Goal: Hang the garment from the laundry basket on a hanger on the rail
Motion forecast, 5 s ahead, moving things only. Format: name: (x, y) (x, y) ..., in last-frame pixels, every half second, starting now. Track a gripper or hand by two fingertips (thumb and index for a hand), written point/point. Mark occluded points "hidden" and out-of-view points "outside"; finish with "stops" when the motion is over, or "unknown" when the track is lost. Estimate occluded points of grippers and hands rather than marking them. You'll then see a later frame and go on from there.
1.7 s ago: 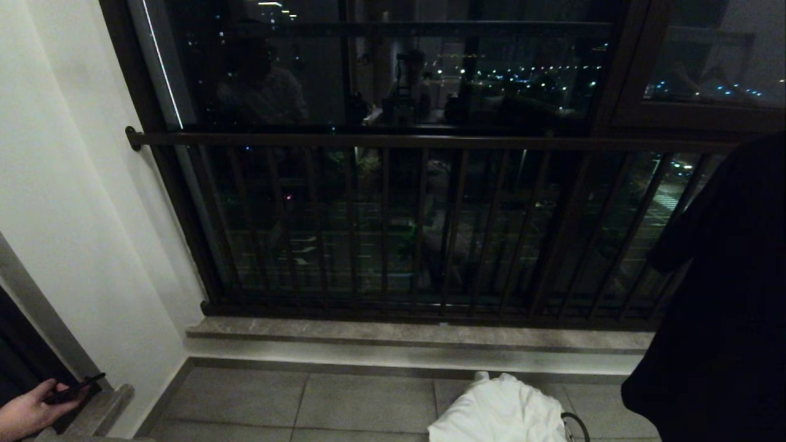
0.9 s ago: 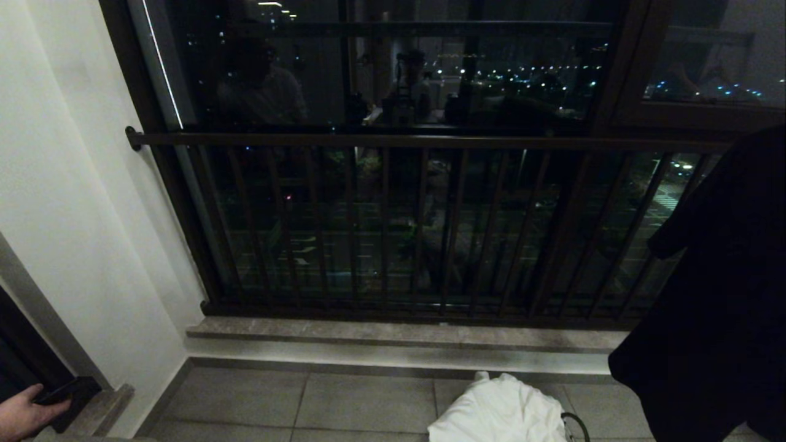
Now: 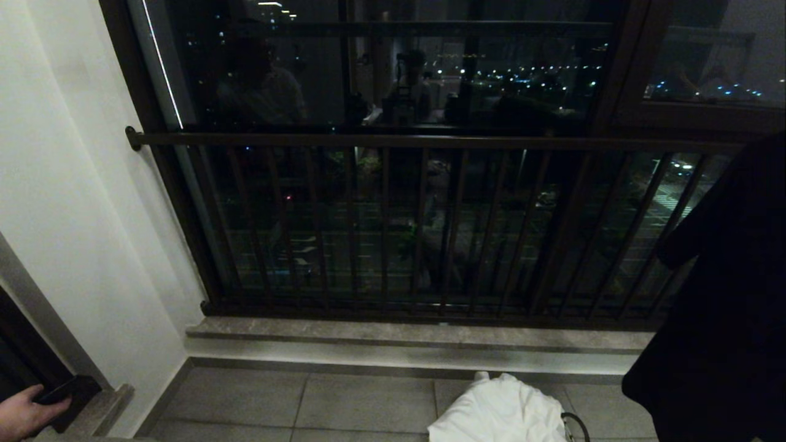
white T-shirt on wooden hanger: (499, 425) (500, 423) (500, 422) (504, 419) (511, 411) (519, 403) (530, 392) (539, 381) stops
human hand: (42, 386)/(70, 400) (39, 383)/(67, 398) (35, 380)/(64, 396) (28, 372)/(56, 387) (13, 353)/(38, 365) (2, 340)/(26, 351) outside outside outside outside outside

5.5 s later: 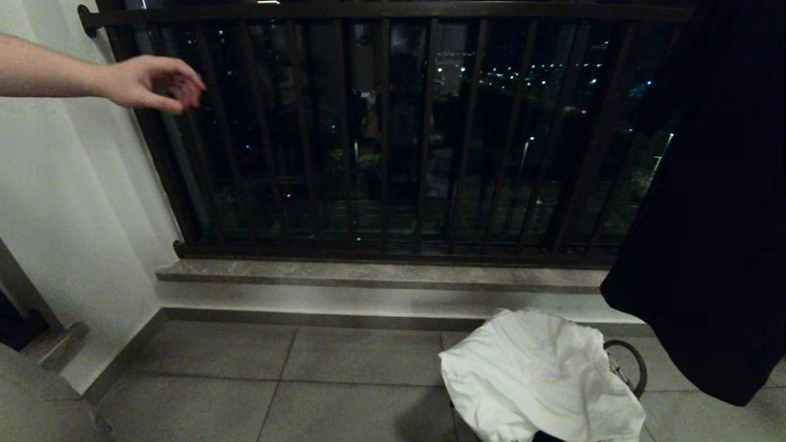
human hand: (181, 108)/(204, 88) (288, 212)/(310, 209) (377, 312)/(391, 303) (420, 352)/(436, 339) (457, 346)/(478, 335) (495, 395)/(514, 384) (343, 338)/(362, 332) (73, 201)/(90, 203) outside outside outside

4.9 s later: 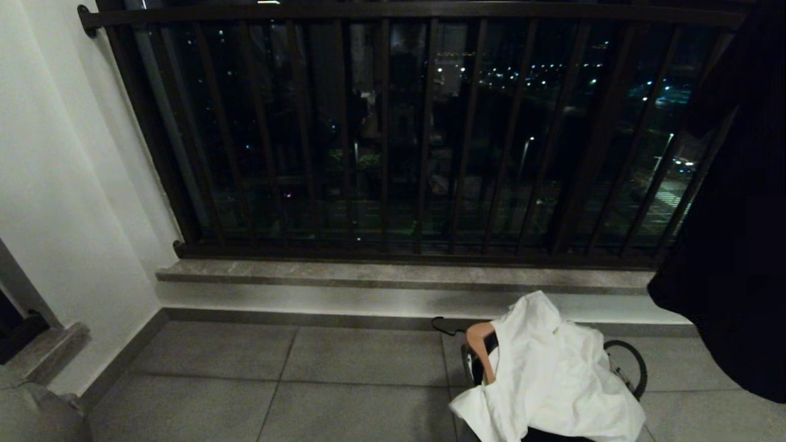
white T-shirt on wooden hanger: (547, 371) (550, 365) (557, 354) (566, 344) (574, 334) (584, 325) (597, 316) (607, 311) stops
black robot gripper: outside outside outside outside outside outside outside (785, 334)/(765, 392) (678, 300)/(663, 361) (531, 256)/(522, 318) (513, 264)/(516, 313)

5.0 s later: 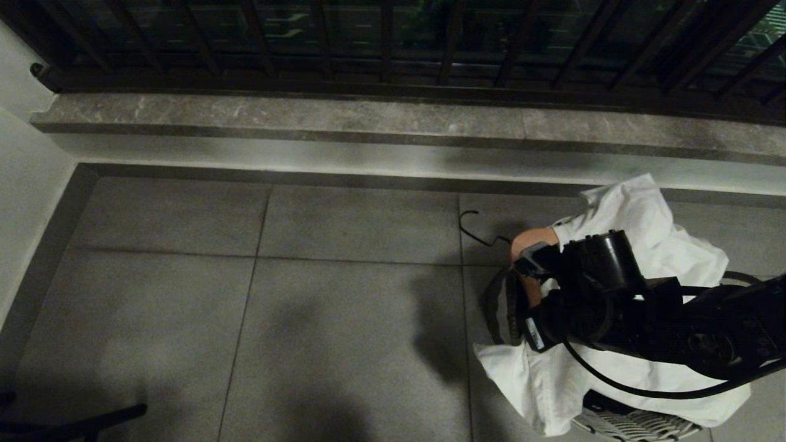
white T-shirt on wooden hanger: (610, 308) (608, 313) (660, 270) (715, 224) (733, 232) (740, 243) (733, 255) (726, 272) (719, 292) (713, 312) (712, 325)
black robot gripper: (513, 264)/(516, 313) (550, 269)/(541, 295) outside outside outside outside outside outside outside outside outside

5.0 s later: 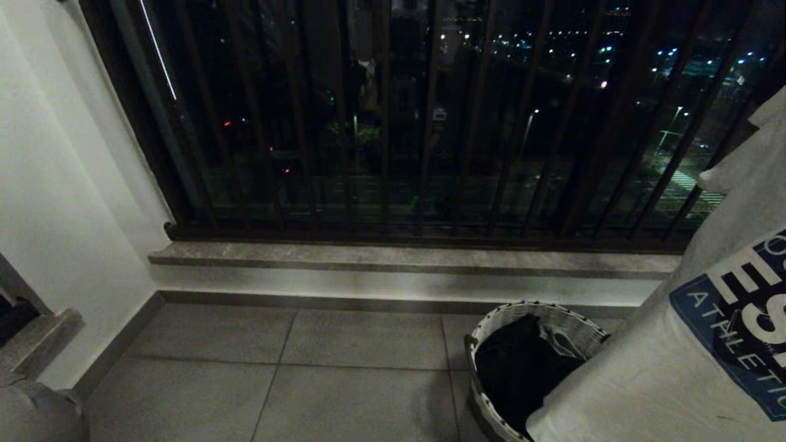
white T-shirt on wooden hanger: (712, 325) (722, 338) (718, 338) (708, 317) (698, 297) (666, 264) (626, 230) (607, 212) (605, 206) (597, 205) (554, 223)
black robot gripper: outside outside outside outside outside outside outside (669, 2)/(662, 7) (635, 5)/(628, 13) (606, 14)/(599, 23) (595, 36)/(588, 33)

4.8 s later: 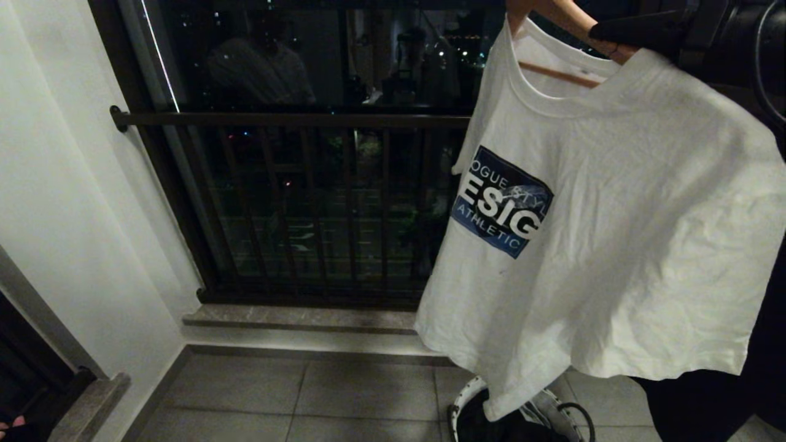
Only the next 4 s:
white T-shirt on wooden hanger: (583, 209) (511, 243) (476, 252) (444, 260) (456, 252) (446, 255) (432, 255) (437, 255) (442, 255)
black robot gripper: (594, 27)/(588, 36) (596, 50)/(587, 30) outside outside outside outside outside outside outside

